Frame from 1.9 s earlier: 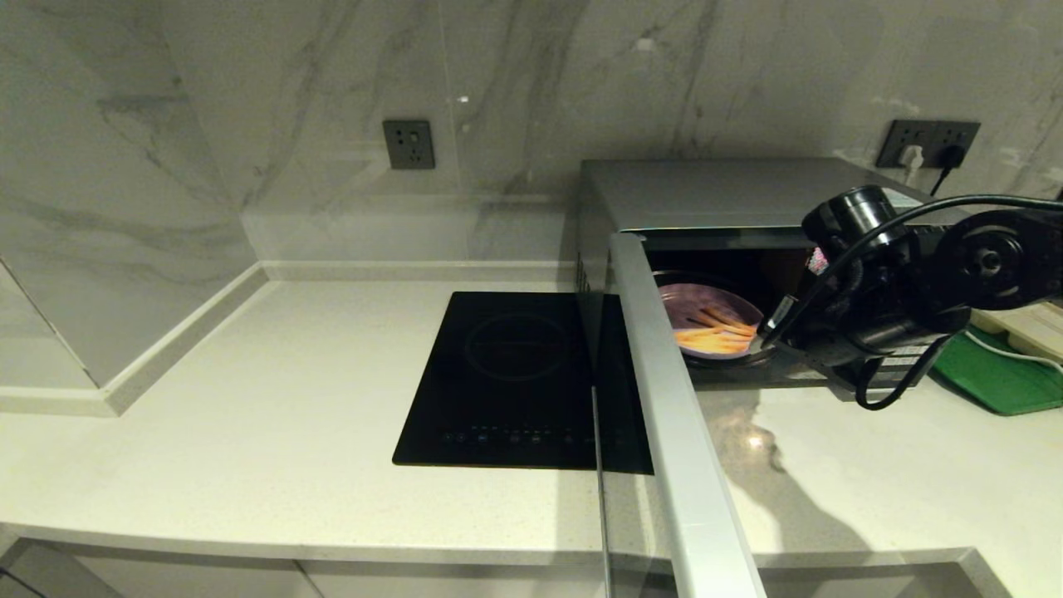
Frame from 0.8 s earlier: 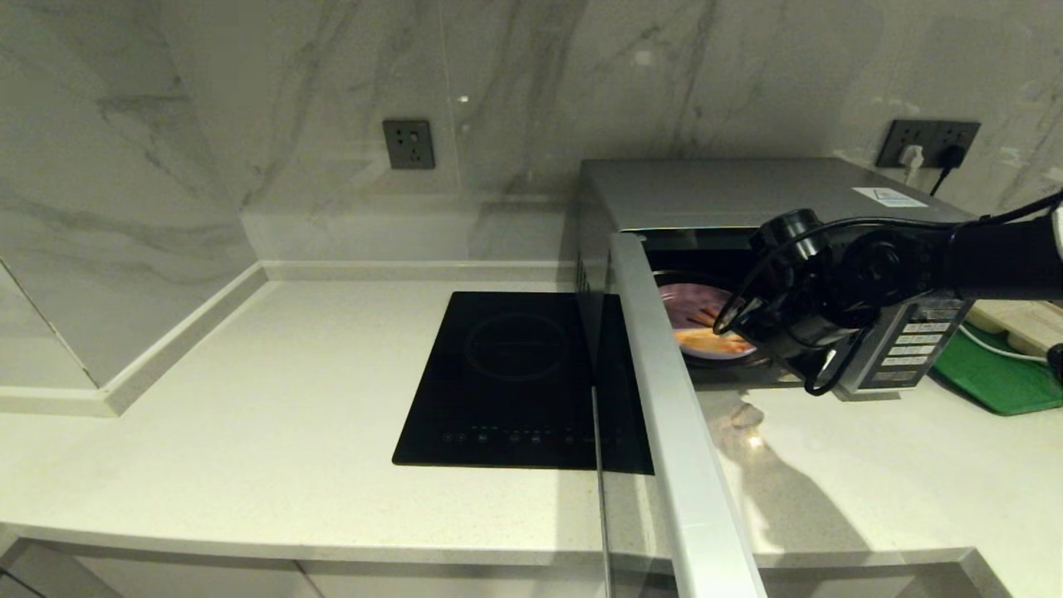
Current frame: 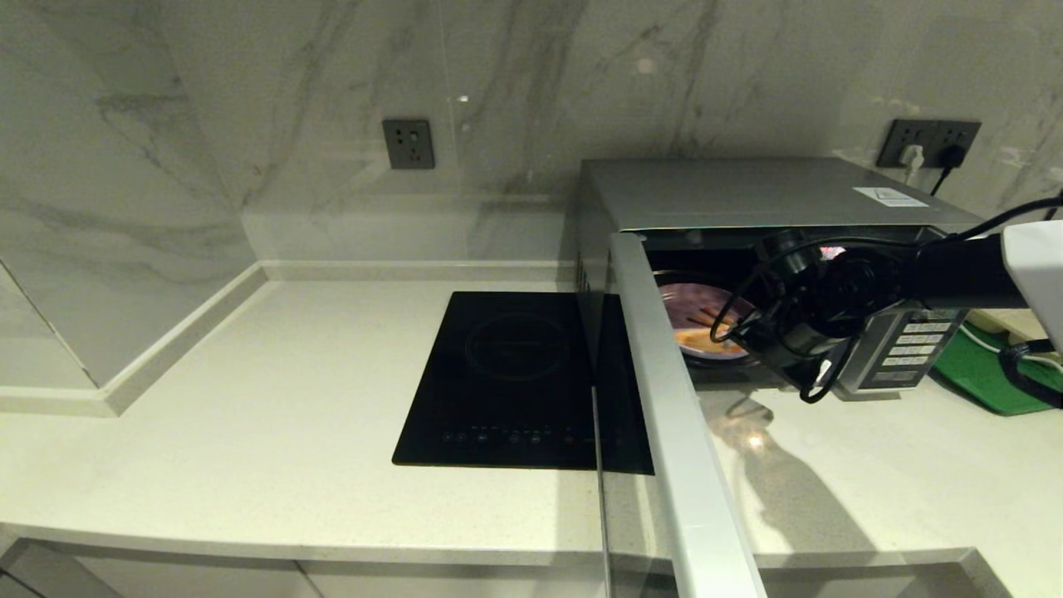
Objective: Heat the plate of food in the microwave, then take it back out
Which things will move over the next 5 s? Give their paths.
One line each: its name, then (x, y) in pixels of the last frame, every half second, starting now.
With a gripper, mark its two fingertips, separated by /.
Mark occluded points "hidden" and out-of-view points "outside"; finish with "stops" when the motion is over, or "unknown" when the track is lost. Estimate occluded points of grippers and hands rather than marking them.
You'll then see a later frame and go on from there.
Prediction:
purple plate of fries: (706, 321) (708, 323) (709, 326) (709, 326) (709, 326) (709, 326) (711, 328) (716, 334) stops
robot's right gripper: (719, 340)/(772, 379) (727, 345)/(780, 385) (735, 346)/(789, 387) (733, 337)/(787, 379) (732, 340)/(786, 382) (734, 344)/(788, 385) (745, 354)/(776, 377) (764, 357)/(765, 359) (769, 352)/(770, 353) stops

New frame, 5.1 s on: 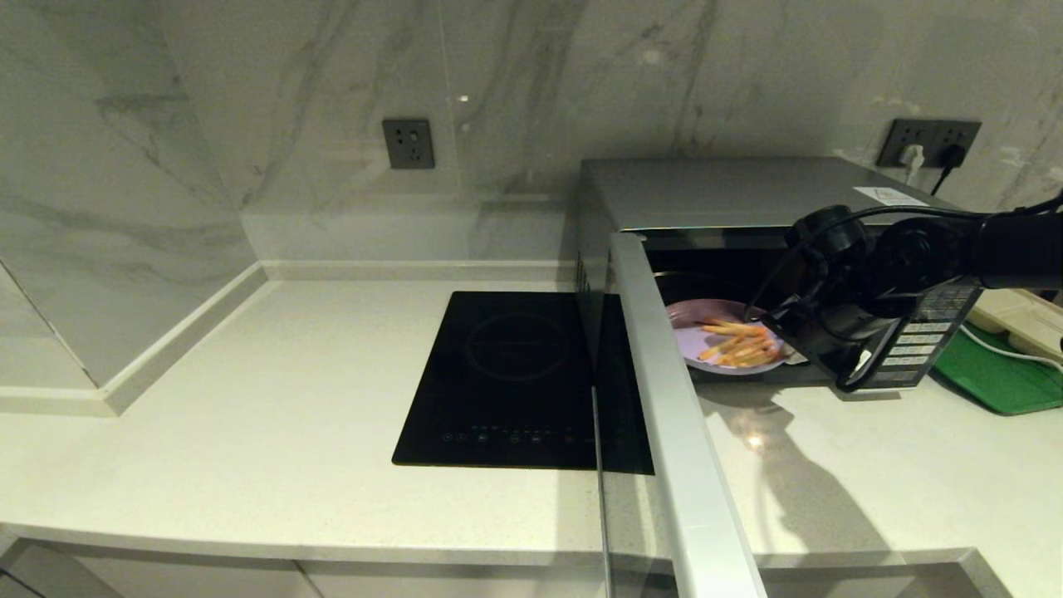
purple plate of fries: (724, 337) (730, 337) (746, 337) (766, 365) (828, 392) (919, 413) (978, 434) (1027, 456) (1050, 478) (1061, 495) (1061, 497)
robot's right gripper: (774, 348)/(776, 350) (780, 351)/(781, 352) (800, 354)/(802, 355) (831, 386)/(833, 388) (897, 420)/(899, 422) (992, 445)/(994, 447) outside outside outside outside outside

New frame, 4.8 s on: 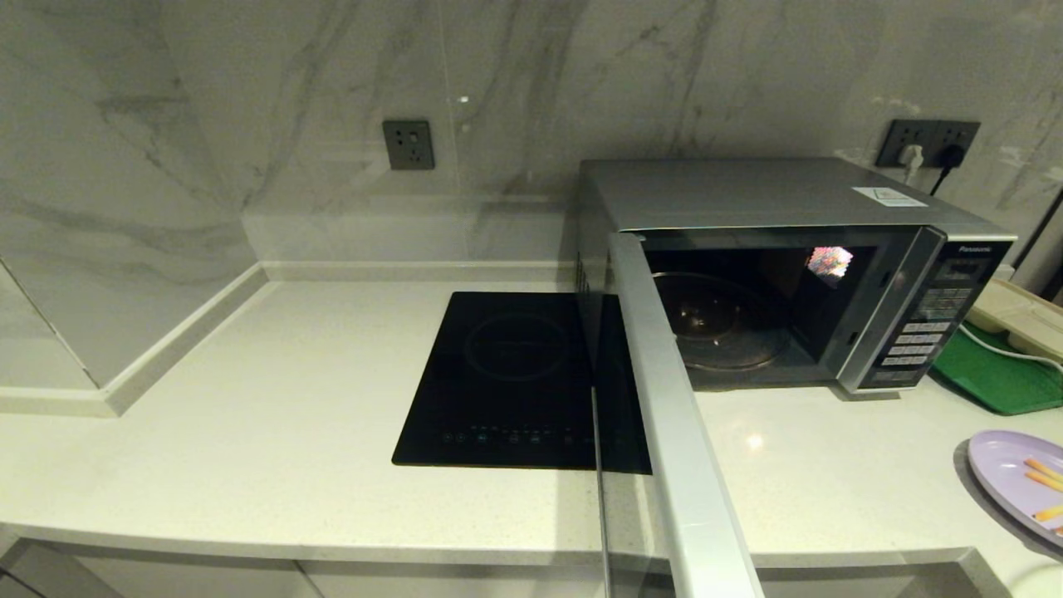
silver-framed glass microwave door: (649, 439) (649, 439) (649, 439) (649, 439) (649, 439) (649, 439) (649, 439) (649, 439) (649, 439) (652, 439) (681, 439)
robot's right gripper: outside outside outside outside outside (998, 371)/(1001, 372) (868, 288)/(871, 289) (733, 262)/(735, 262) (628, 301)/(631, 301) (588, 368)/(591, 367) (633, 390)/(636, 389)

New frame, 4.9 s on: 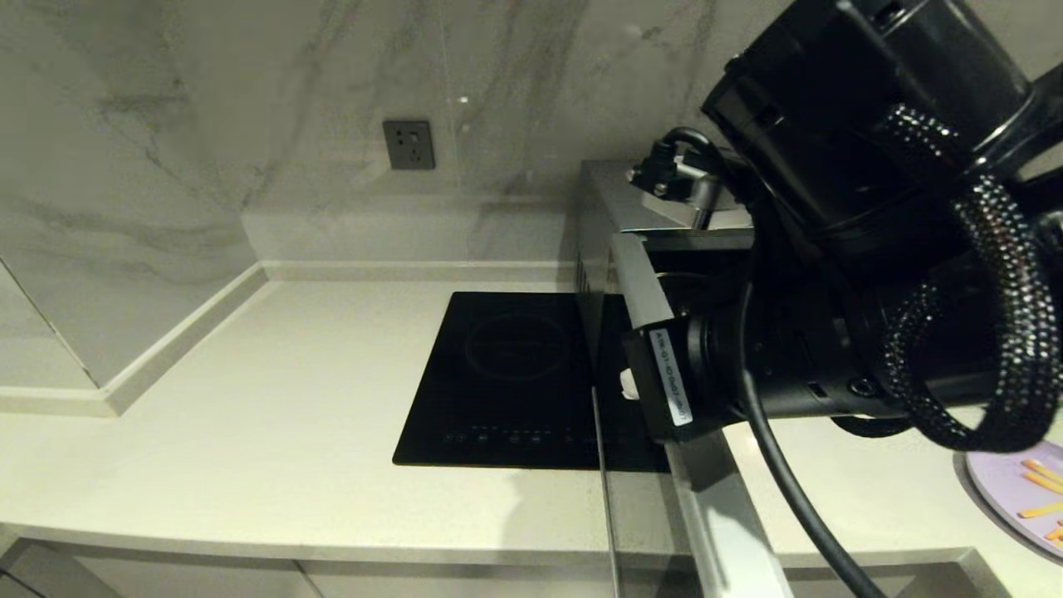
silver-framed glass microwave door: (663, 440) (731, 434) (769, 400) (789, 363) (777, 324) (777, 323) (776, 323) (775, 322) stops
robot's right gripper: (614, 384)/(617, 383) (687, 389)/(689, 389) (811, 373)/(814, 373) (894, 357)/(897, 357) (920, 311)/(923, 312) (910, 286)/(912, 287) (923, 283)/(925, 285) (928, 270)/(930, 271) (922, 254)/(924, 256) (908, 252)/(909, 254) (908, 245)/(910, 246)

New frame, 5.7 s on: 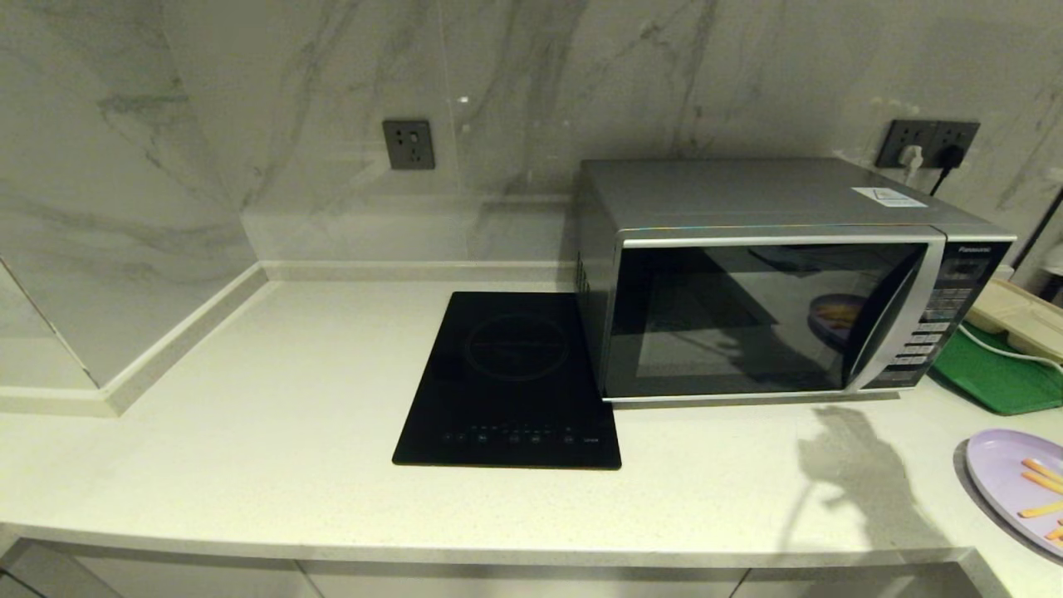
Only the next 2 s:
robot's right gripper: (1023, 251)/(1026, 252) outside stops

